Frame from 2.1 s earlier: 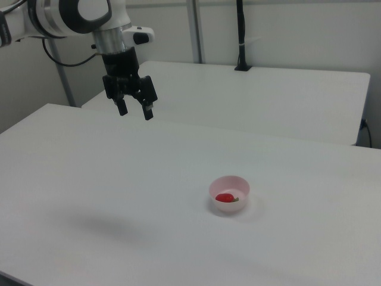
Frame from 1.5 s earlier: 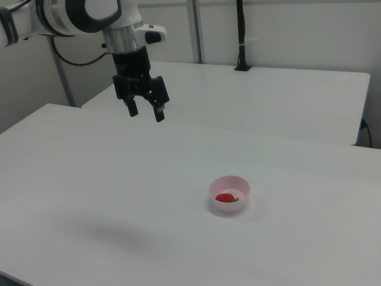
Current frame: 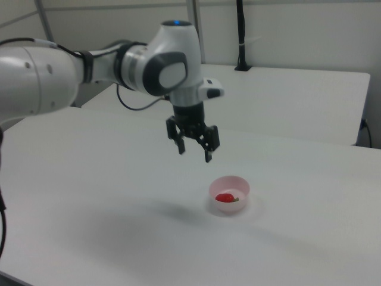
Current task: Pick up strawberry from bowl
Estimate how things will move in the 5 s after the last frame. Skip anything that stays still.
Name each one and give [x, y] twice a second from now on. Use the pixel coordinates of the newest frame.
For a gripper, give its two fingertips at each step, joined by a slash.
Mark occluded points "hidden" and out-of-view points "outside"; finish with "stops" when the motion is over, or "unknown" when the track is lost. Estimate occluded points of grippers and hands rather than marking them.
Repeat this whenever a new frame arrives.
gripper: [209, 160]/[184, 153] [222, 183]/[202, 175] [236, 193]/[218, 186] [240, 197]/[223, 191] [243, 203]/[224, 198] [243, 206]/[222, 201] [239, 202]/[224, 198] [240, 199]/[226, 196] [240, 199]/[227, 196] [242, 203]/[224, 198] [242, 207]/[224, 202]

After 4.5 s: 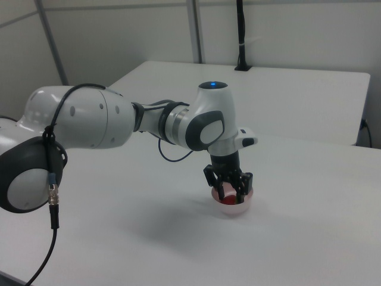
gripper: [242, 203]/[224, 199] [241, 207]/[225, 203] [243, 202]/[228, 198] [245, 193]/[227, 189] [245, 204]/[225, 199] [246, 205]/[226, 199] [243, 205]/[228, 201] [245, 201]/[230, 197] [246, 197]/[230, 193] [244, 210]/[223, 203] [241, 210]/[228, 206]

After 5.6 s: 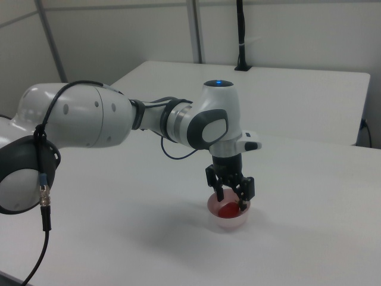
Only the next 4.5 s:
red strawberry: [230, 210] [231, 209] [231, 209] [237, 210] [247, 214] [258, 217] [274, 229] [288, 240] stops
gripper: [244, 209]/[223, 201] [239, 218]/[222, 208] [239, 221]/[229, 214] [241, 213]/[230, 206] [241, 204]/[231, 198] [251, 204]/[239, 198] [290, 234]/[274, 226] [272, 185]/[245, 175] [163, 113]/[139, 110] [129, 108]/[107, 106]

